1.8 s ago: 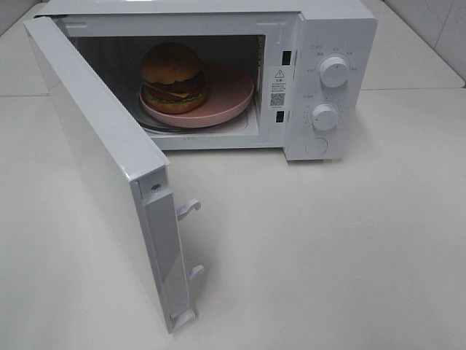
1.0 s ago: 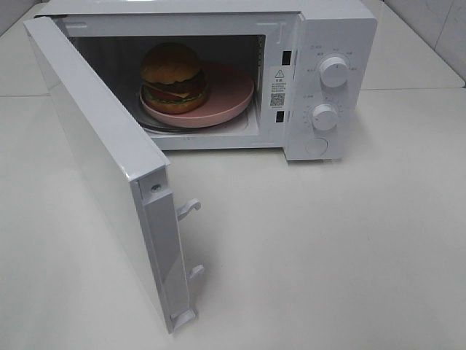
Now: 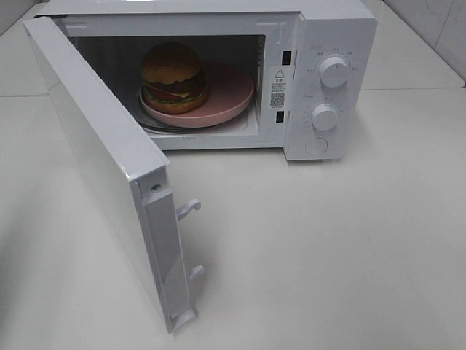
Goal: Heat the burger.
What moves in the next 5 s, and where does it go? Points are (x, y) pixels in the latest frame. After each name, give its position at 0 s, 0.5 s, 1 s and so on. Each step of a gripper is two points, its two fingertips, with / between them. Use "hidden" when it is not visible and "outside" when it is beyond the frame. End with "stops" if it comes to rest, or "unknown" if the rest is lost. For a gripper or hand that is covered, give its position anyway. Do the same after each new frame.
white microwave door: (109, 165) (109, 165) (109, 165) (109, 165) (164, 113) (172, 108) (173, 100) (174, 94) (174, 92) stops
left gripper: outside outside outside (38, 88)/(42, 97) (85, 87)/(88, 97) (122, 83)/(125, 93) (174, 76)/(177, 85) (224, 69)/(225, 78) (251, 60)/(252, 69) (265, 52)/(267, 61) (276, 46)/(278, 56)

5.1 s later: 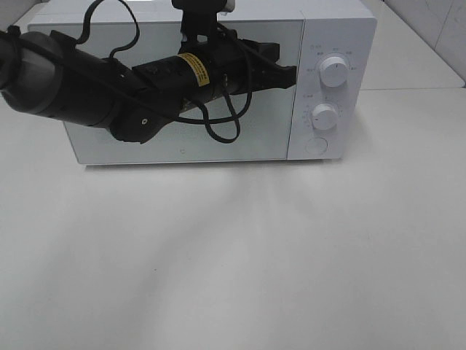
left gripper: (277, 46)/(280, 55) (311, 67)/(314, 74) (298, 123)/(305, 131) (253, 169)/(261, 178) (126, 193)/(133, 196) outside outside outside outside outside outside

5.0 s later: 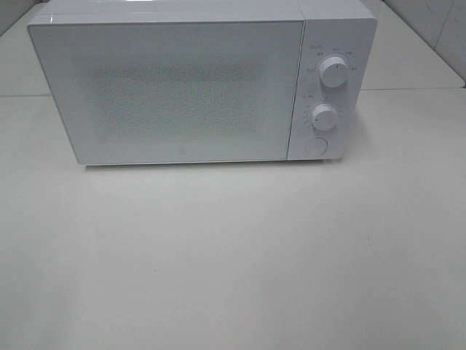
right gripper: outside outside outside outside outside outside outside outside (450, 55)/(463, 60) (397, 77)/(447, 80) (356, 110)/(407, 114)

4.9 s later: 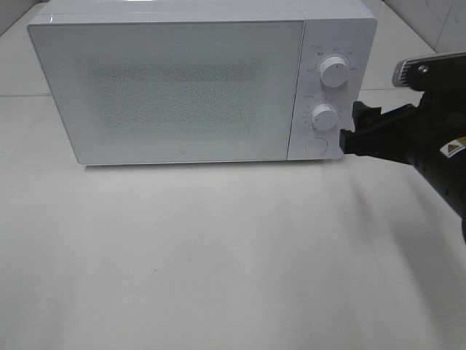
right gripper: (358, 108)/(409, 111) (344, 126)/(391, 133) (316, 121)/(362, 124) (296, 120)/(344, 122) (293, 120)/(340, 122) (293, 117)/(340, 118) (300, 115)/(338, 116) (308, 116)/(336, 117) (313, 111)/(334, 122) (320, 106)/(327, 127) (324, 104)/(320, 130)

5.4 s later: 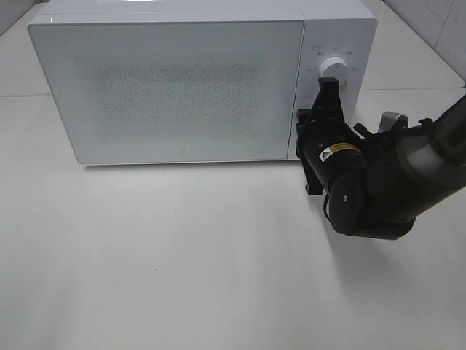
right gripper: (323, 103)/(320, 131) (315, 107)/(311, 151) (319, 110)/(313, 161) (335, 82)/(335, 136) (352, 42)/(364, 96) (346, 63)/(361, 96) (370, 128)/(382, 152) (403, 197)/(412, 217) (422, 238)/(431, 255) outside outside

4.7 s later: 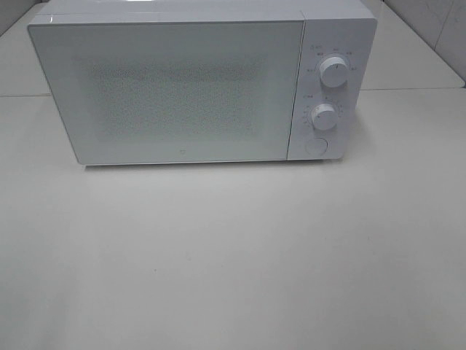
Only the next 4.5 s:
right gripper: outside outside outside outside outside outside outside (456, 123)/(457, 131) (392, 167)/(394, 174) (343, 152)/(344, 159)

